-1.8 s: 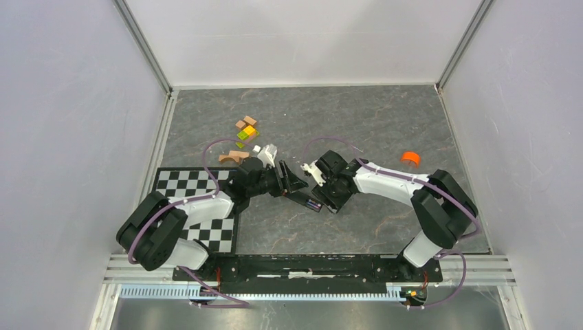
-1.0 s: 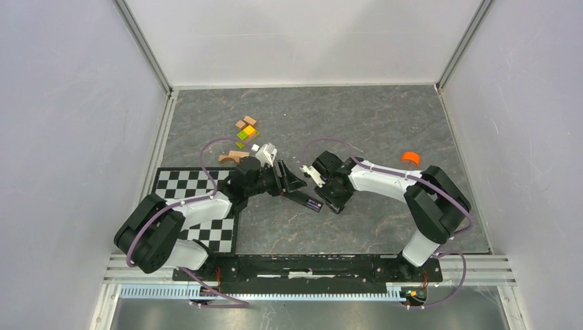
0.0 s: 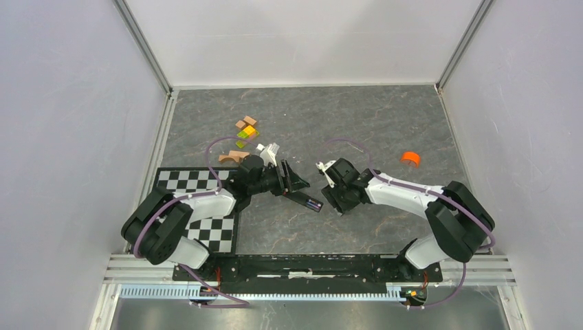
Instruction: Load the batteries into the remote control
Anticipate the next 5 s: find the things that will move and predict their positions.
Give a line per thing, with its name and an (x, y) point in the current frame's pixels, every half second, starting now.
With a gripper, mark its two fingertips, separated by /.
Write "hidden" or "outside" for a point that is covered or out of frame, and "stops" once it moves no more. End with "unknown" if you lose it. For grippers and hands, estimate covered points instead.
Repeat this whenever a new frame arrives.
black battery cover: (337, 202) (337, 202) (337, 202) (337, 202) (337, 202) (337, 202) (337, 203) (336, 203) (333, 204) (329, 207) (322, 208)
robot's left gripper: (300, 187)/(309, 184) (301, 186)/(310, 184) (304, 186)/(312, 184) (304, 186)/(313, 183) (323, 182)/(329, 180) (329, 194)/(334, 192) (331, 194)/(336, 192) (329, 197)/(332, 196) (328, 195)/(331, 194) (322, 200)/(324, 199) (312, 200)/(316, 199)
robot's right gripper: (339, 211)/(350, 202) (339, 206)/(347, 202) (339, 205)/(346, 201) (338, 208)/(351, 200) (343, 199)/(354, 198) (343, 208)/(349, 210) (341, 202)/(347, 205) (338, 201)/(344, 204) (335, 204)/(341, 206) (329, 207)/(334, 209) (321, 208)/(326, 210)

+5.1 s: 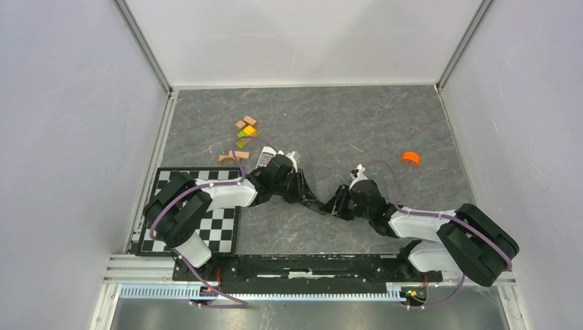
robot's left gripper: (311, 199)/(315, 198) (300, 191)/(306, 190) (282, 177)/(292, 174) (274, 183)/(286, 178) (276, 181)/(287, 177) (276, 182)/(287, 177) (276, 183)/(286, 178) (275, 187)/(285, 182) stops
robot's right gripper: (320, 208)/(326, 210) (322, 203)/(332, 205) (317, 205)/(330, 190) (318, 218)/(325, 199) (318, 214)/(324, 196) (318, 208)/(322, 197) (320, 206)/(324, 197) (314, 202)/(318, 192) (319, 208)/(325, 190) stops

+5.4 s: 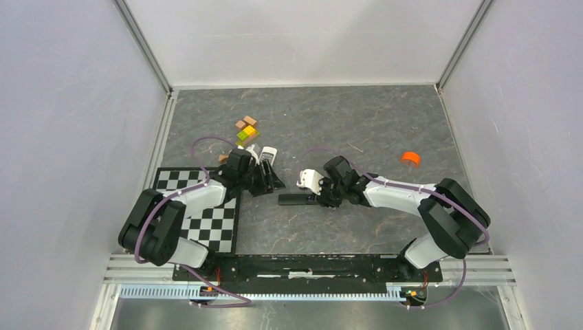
robot's right gripper: (321, 204)/(323, 194) (320, 205)/(322, 196) (316, 211)/(318, 202) (313, 204)/(315, 196) (313, 206)/(315, 198) (313, 208)/(317, 196) (311, 200)/(321, 184) (321, 203)/(329, 201) (315, 200)/(325, 199) (311, 198)/(317, 198) (311, 197)/(316, 198)

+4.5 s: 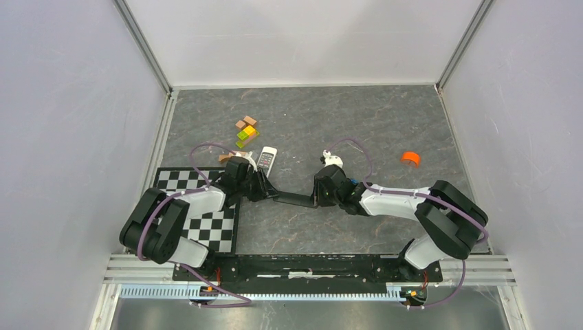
robot's left gripper: (275, 195)/(278, 193) (277, 194)/(278, 193) (275, 194)/(281, 192) (272, 195)/(280, 192) (277, 196)/(279, 195) (284, 197)/(284, 197) (267, 186)/(278, 183) (264, 194)/(275, 191) (269, 197)/(273, 195) (270, 195)/(273, 194) (258, 174)/(273, 169)
robot's right gripper: (312, 198)/(317, 198) (311, 197)/(316, 198) (307, 200)/(318, 200) (315, 204)/(323, 204) (314, 205)/(315, 205) (308, 207)/(308, 207) (307, 200)/(316, 200) (308, 196)/(312, 195) (309, 198)/(310, 198) (307, 196)/(307, 196) (292, 194)/(308, 178)

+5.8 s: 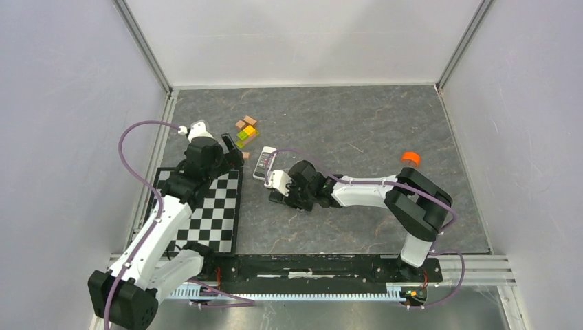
black remote control: (291, 201) (305, 179) (308, 174) (308, 174) (310, 170) (323, 158) (345, 142) stops
black battery cover: hidden (320, 180) (320, 180) (320, 180) (321, 177) (329, 167) (343, 153) (343, 153) (343, 153) hidden hidden
white remote control: (265, 163) (265, 163) (265, 163) (265, 163) (265, 163) (265, 163) (265, 163) (266, 163) (288, 169) (313, 165) (318, 155)
robot's left gripper: (217, 163)/(239, 153) (231, 165)/(252, 157) (242, 164)/(262, 156) (248, 164)/(268, 157) (248, 164)/(268, 157) (253, 164)/(272, 157) (258, 164)/(278, 158) (260, 164)/(276, 163) (283, 173)/(294, 173) (312, 168)/(317, 164) (319, 159)/(319, 152)
robot's right gripper: (291, 204)/(294, 195) (310, 166)/(316, 162) (308, 155)/(323, 145) (302, 173)/(309, 160) (302, 171)/(306, 163) (327, 146)/(333, 141) (335, 135)/(351, 129) (330, 131)/(348, 126) (325, 155)/(341, 153) (320, 155)/(329, 158) (317, 147)/(324, 153)

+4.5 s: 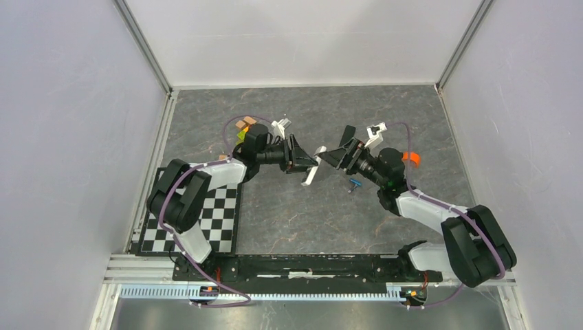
white remote control: (313, 165) (318, 155) (318, 156) (320, 157) (321, 158) (321, 161) (316, 167) (308, 173) (306, 176) (305, 175) (307, 159)
robot's left gripper: (312, 168)/(317, 164) (319, 159)/(319, 152) (319, 160)/(319, 154) (316, 161)/(322, 151) (313, 154)/(329, 158) (317, 159)/(319, 160) (310, 164)/(312, 165) (301, 172)/(302, 173) (299, 177)/(300, 178) (300, 171)/(302, 176) (302, 153)/(307, 155)
robot's right gripper: (319, 155)/(329, 158) (317, 147)/(324, 153) (318, 140)/(321, 149) (320, 139)/(322, 147) (324, 139)/(326, 150) (324, 145)/(327, 157) (330, 144)/(337, 150) (324, 169)/(331, 158) (319, 176)/(320, 168) (316, 171)/(316, 170) (317, 152)/(317, 151)

